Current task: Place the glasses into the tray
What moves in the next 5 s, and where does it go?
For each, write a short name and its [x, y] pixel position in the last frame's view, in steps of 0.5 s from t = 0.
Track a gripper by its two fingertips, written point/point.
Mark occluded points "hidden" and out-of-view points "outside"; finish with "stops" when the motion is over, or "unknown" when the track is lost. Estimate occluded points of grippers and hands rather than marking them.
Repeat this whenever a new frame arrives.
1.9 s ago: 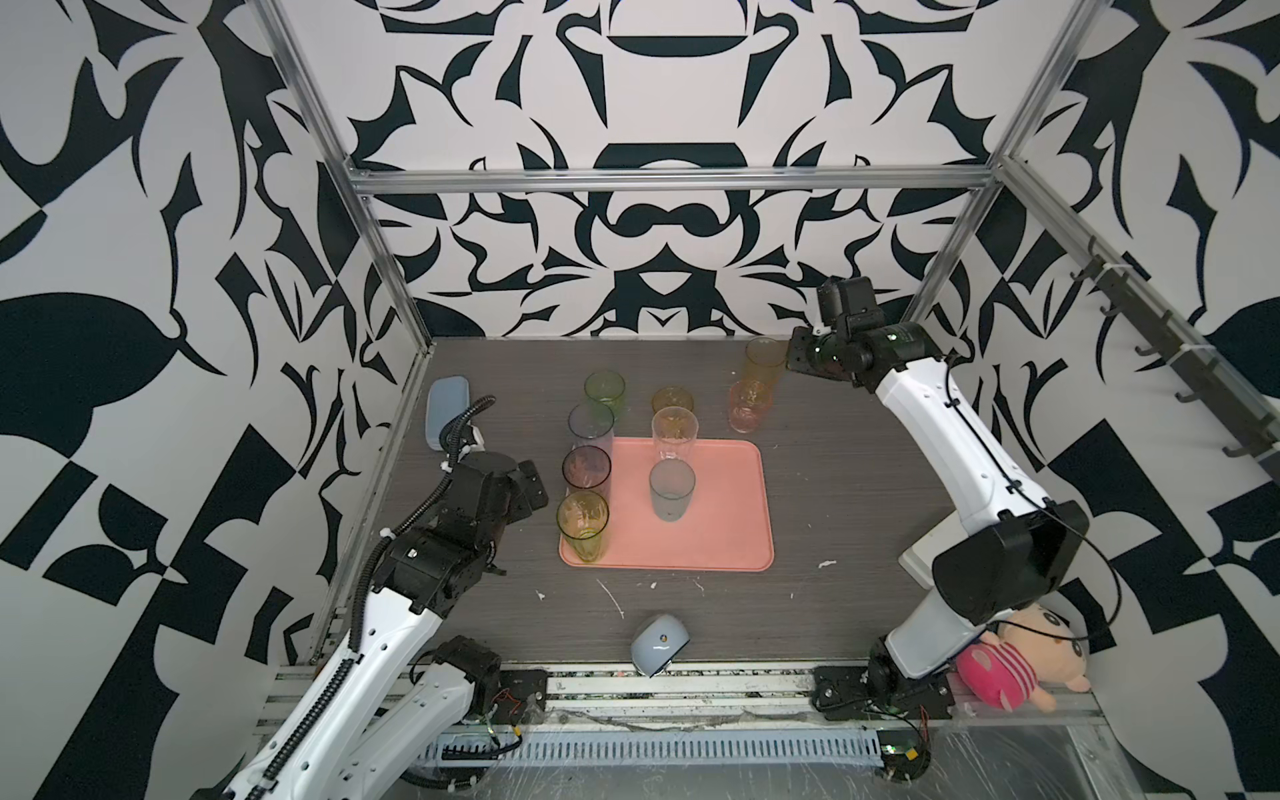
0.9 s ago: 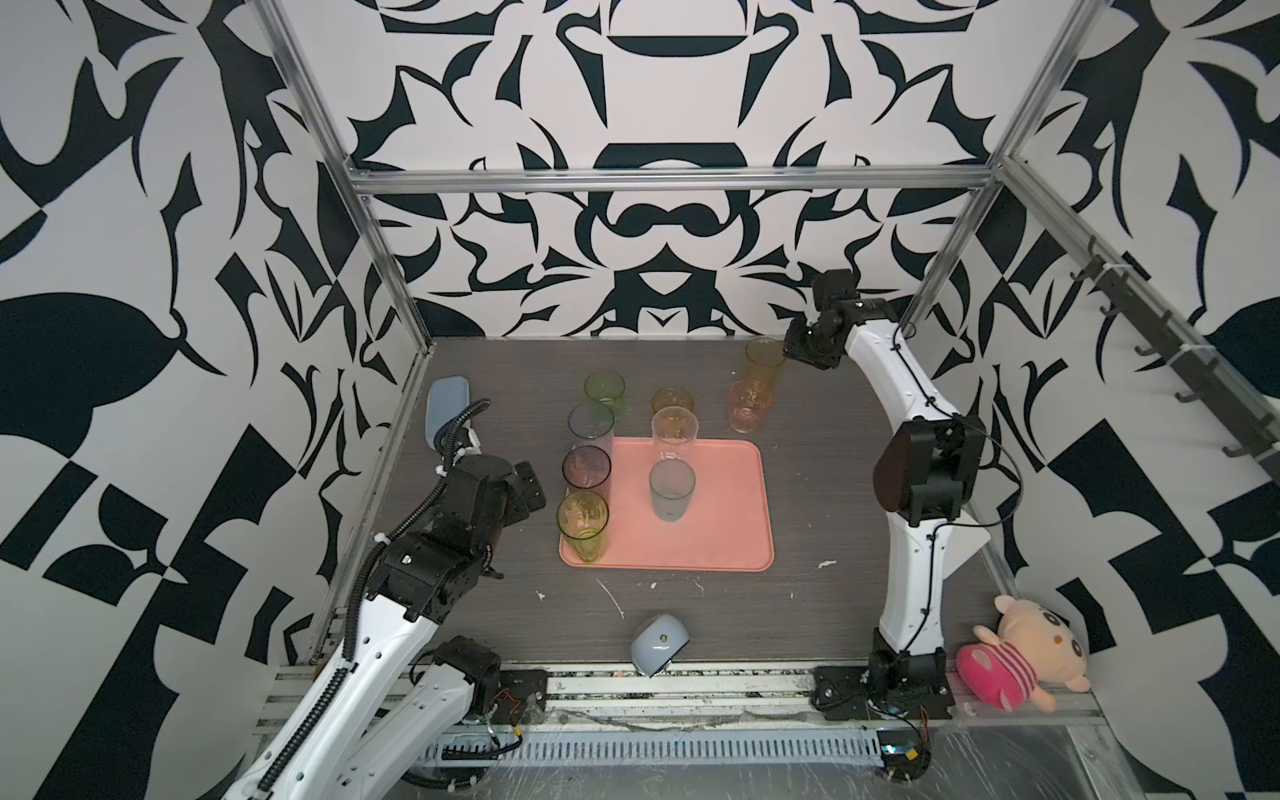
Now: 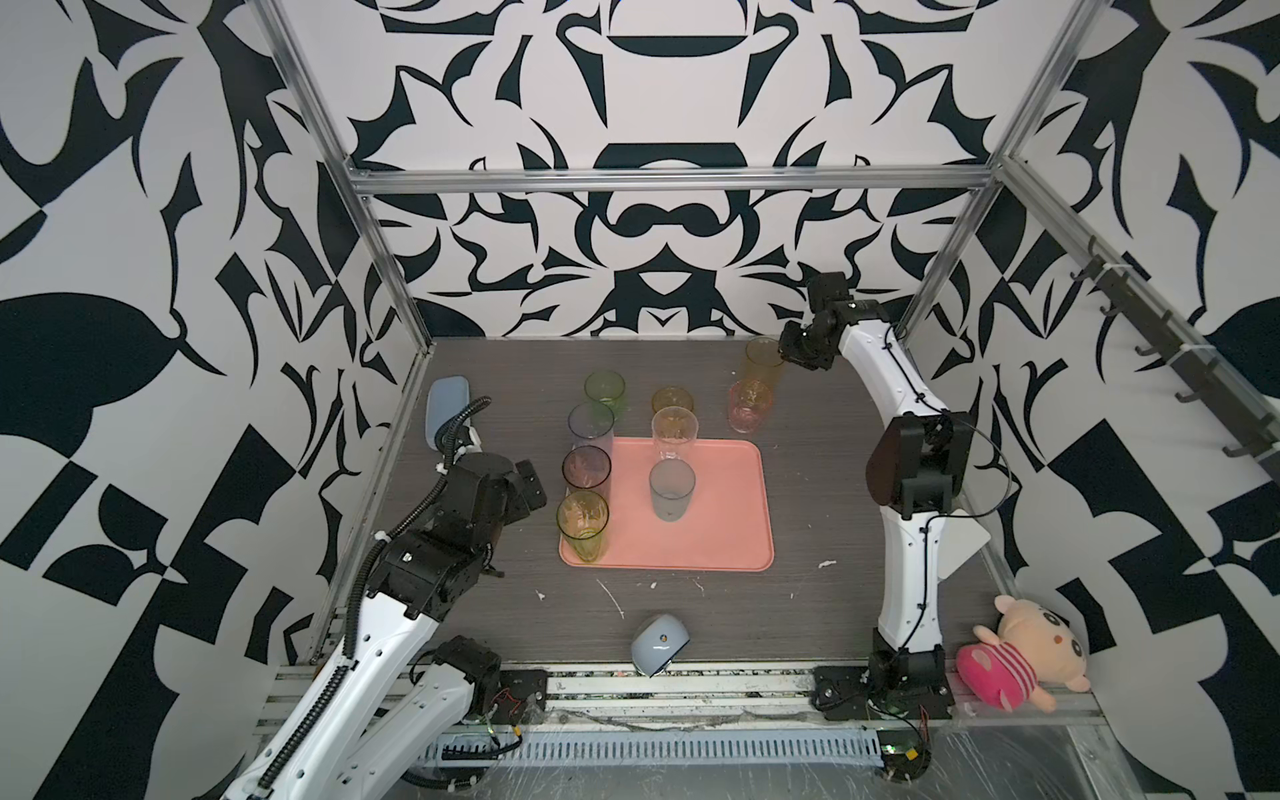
tall amber glass: [760, 372] [760, 372] [762, 372] [780, 374] [793, 378] [774, 426] [751, 467] [727, 501] [704, 516] [682, 526] [674, 530]
robot's right gripper: [781, 354]/[792, 358] [781, 361]/[786, 363] [785, 365]/[786, 365] [810, 365]/[811, 365] [826, 376]/[826, 376] [808, 415]/[808, 415] [786, 464]/[786, 464] [759, 494]/[759, 494] [732, 508]/[732, 508] [712, 515]/[712, 515] [701, 518]/[701, 518]

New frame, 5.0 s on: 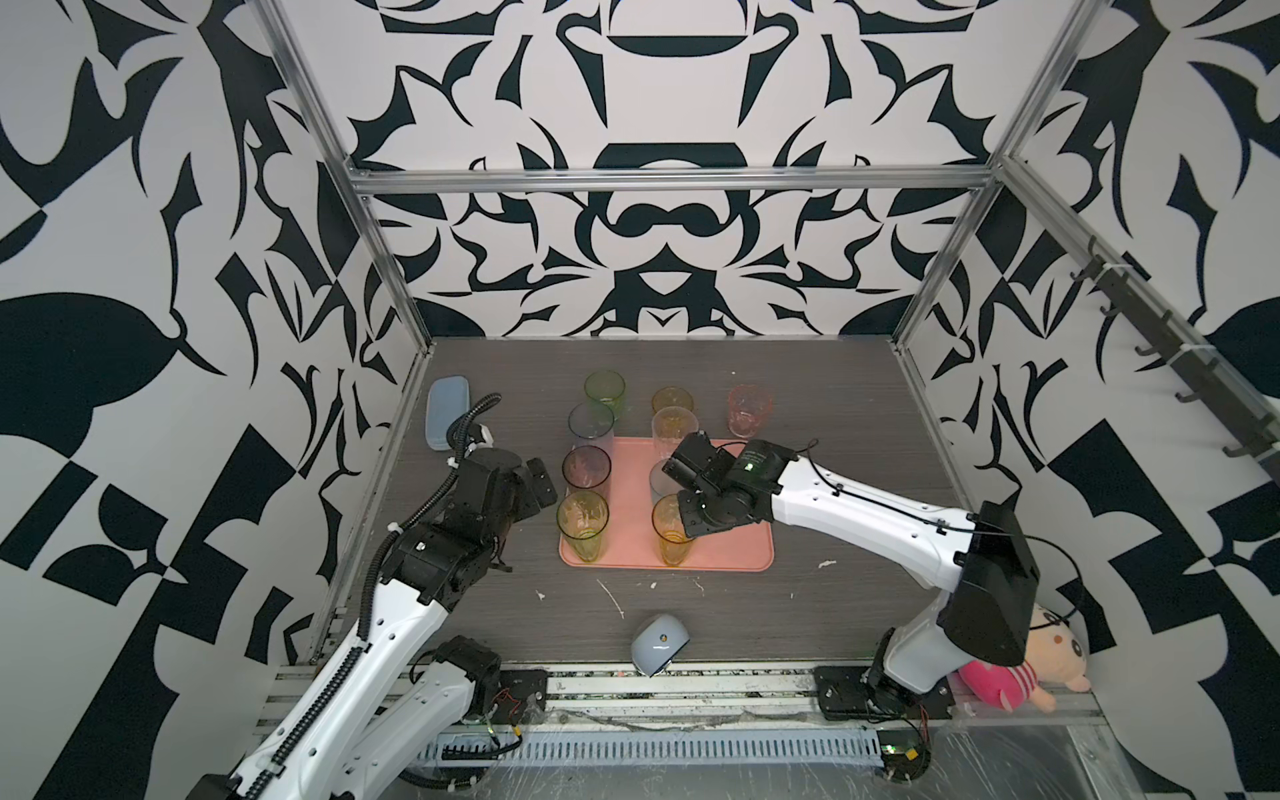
robot's right gripper: [701, 518]/[701, 518] [690, 520]/[698, 518] [678, 505]/[693, 501] [669, 442]/[686, 435] [657, 401]/[674, 393] [648, 378]/[664, 372] [643, 380]/[660, 376] [621, 378]/[637, 376] [611, 380]/[627, 376] stops

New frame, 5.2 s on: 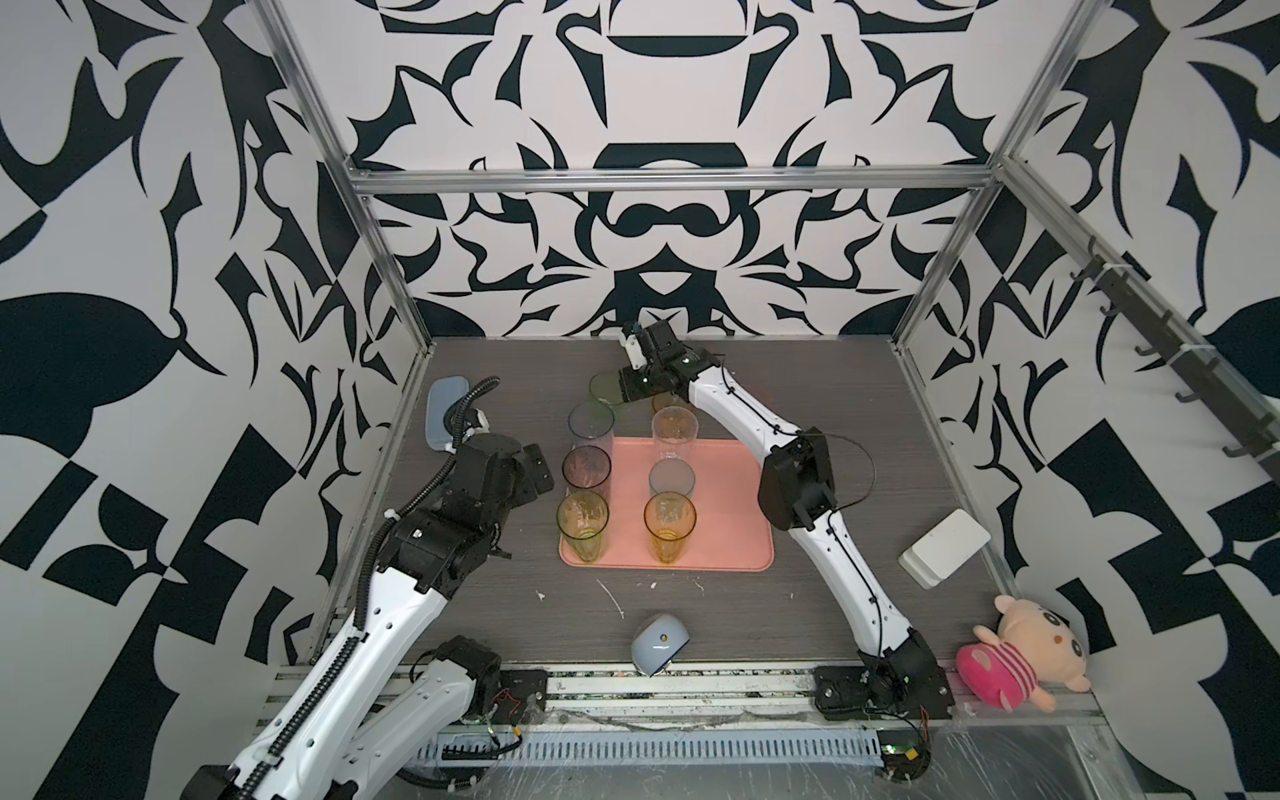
green glass: [606, 394] [609, 391] [629, 353] [672, 354] [716, 374] [736, 408] [743, 438] [736, 458] stops
robot's left gripper: [480, 472]/[538, 452] [480, 472]/[537, 452] [478, 474]/[536, 454] [481, 472]/[539, 451] [489, 471]/[547, 453] [498, 463]/[556, 451] [502, 463]/[559, 453] stops
robot's right gripper: [621, 385]/[621, 385] [623, 381]/[623, 380] [646, 341]/[646, 341] [710, 325]/[711, 325] [744, 358]/[745, 358] [770, 398]/[771, 398] [772, 431]/[773, 431] [764, 450]/[765, 450] stops

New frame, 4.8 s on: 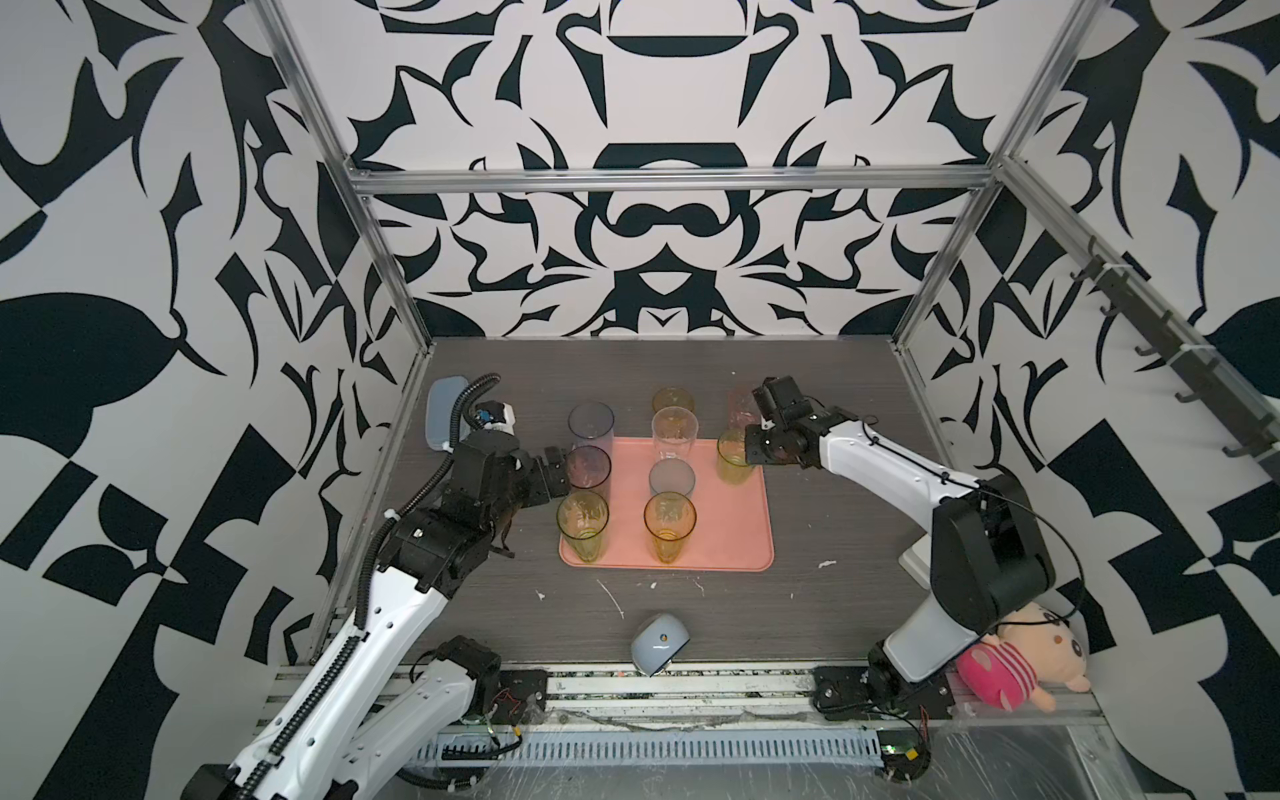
robot's right gripper: [762, 448]/[762, 448] [761, 446]/[762, 446] [753, 438]/[759, 438] [748, 418]/[757, 419] [740, 382]/[747, 383] [718, 379]/[724, 379] [702, 377]/[711, 378] [680, 387]/[695, 387] [681, 390]/[699, 389] [683, 394]/[695, 393] [686, 398]/[691, 397]

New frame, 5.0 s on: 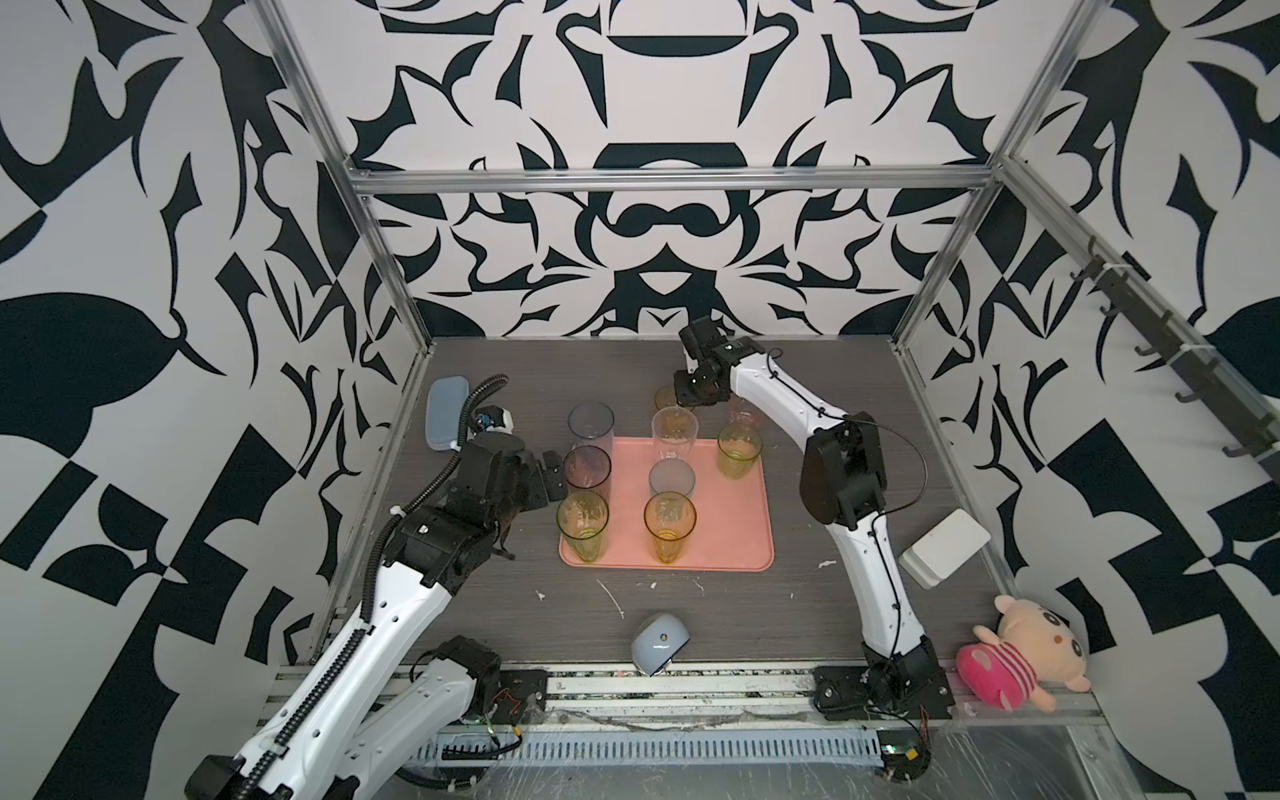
short amber glass: [672, 408] [674, 402] [684, 390] [712, 376] [742, 416] [745, 466] [745, 488] stops
robot's left gripper: [503, 472]/[560, 460] [503, 472]/[560, 460] [500, 472]/[557, 460] [504, 472]/[560, 459] [514, 475]/[569, 463] [529, 474]/[583, 462] [542, 471]/[594, 460] stops
robot's right gripper: [685, 398]/[691, 397] [690, 398]/[690, 398] [704, 385]/[704, 385] [735, 370]/[735, 370] [768, 411]/[768, 410] [773, 462]/[774, 462] [771, 485]/[771, 485] stops

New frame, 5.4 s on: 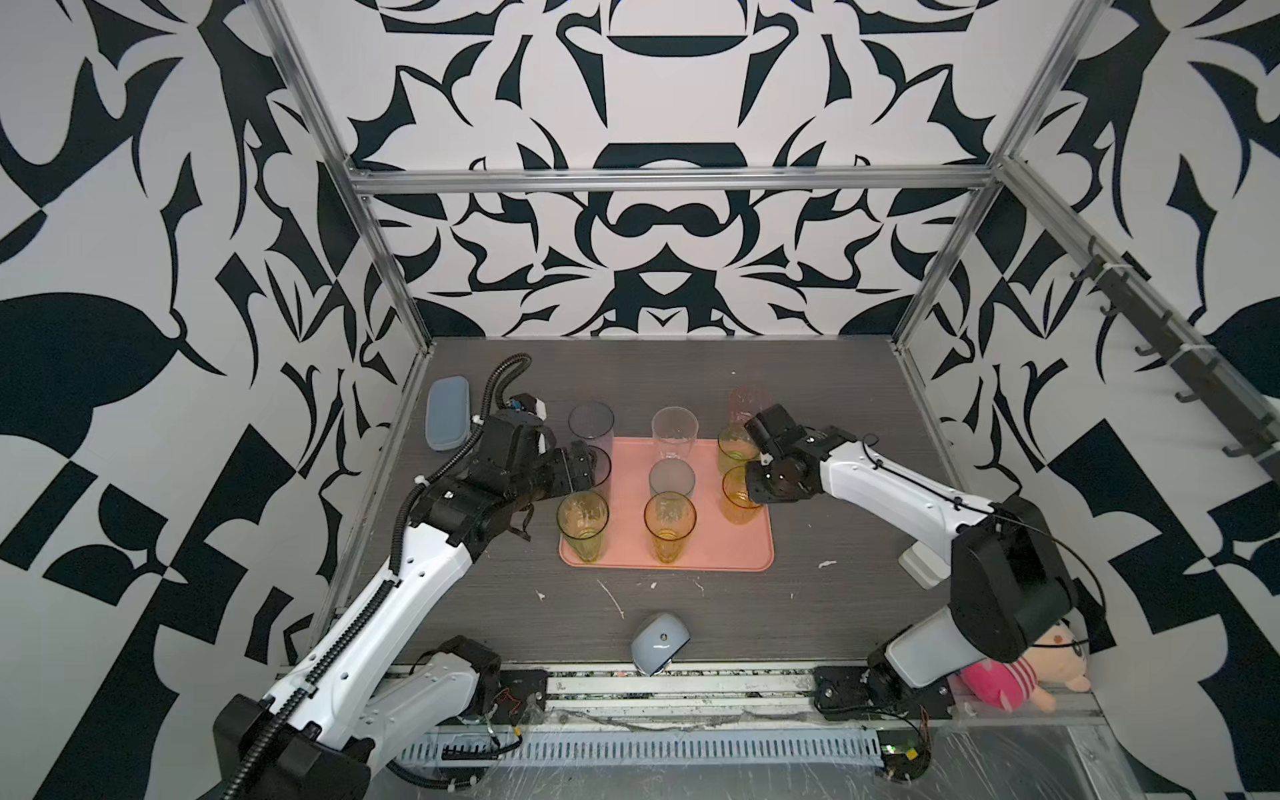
pink glass: [746, 408] [746, 408] [746, 408] [746, 408] [746, 408] [746, 408] [747, 408] [749, 408] [757, 400] [778, 414] [794, 432]
robot's right gripper: [758, 491]/[770, 490] [756, 455]/[773, 454] [772, 408]/[791, 410] [767, 397]/[785, 401] [758, 399]/[776, 402] [758, 402]/[771, 404] [763, 402]/[764, 403] [766, 405]/[766, 405] [785, 398]/[785, 398] [812, 403]/[812, 403] [828, 441]/[829, 441]

